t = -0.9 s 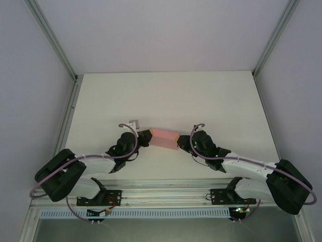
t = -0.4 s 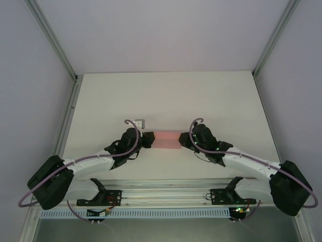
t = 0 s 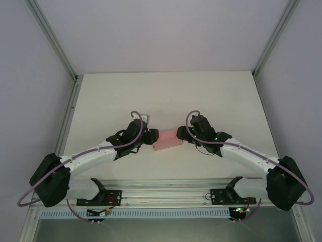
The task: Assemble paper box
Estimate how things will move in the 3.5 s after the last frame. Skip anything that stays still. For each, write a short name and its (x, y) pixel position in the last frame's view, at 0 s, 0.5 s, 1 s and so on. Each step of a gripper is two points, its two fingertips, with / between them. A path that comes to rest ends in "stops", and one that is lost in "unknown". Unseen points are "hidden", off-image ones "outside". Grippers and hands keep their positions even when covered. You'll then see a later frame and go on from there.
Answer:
pink paper box: (167, 140) (167, 140) (167, 140) (170, 133) (174, 126) stops
robot's left gripper: (147, 129)/(157, 131) (115, 121)/(133, 118) (112, 135)/(129, 131) (112, 139)/(129, 133) (109, 140)/(126, 134) (109, 138)/(126, 133) (92, 124)/(109, 117) (96, 127)/(113, 123)
robot's right gripper: (181, 130)/(191, 133) (171, 140)/(176, 121) (169, 144)/(166, 129) (167, 137)/(166, 130) (174, 119)/(176, 111) (166, 135)/(173, 118) (212, 115)/(230, 118) (214, 119)/(231, 122)

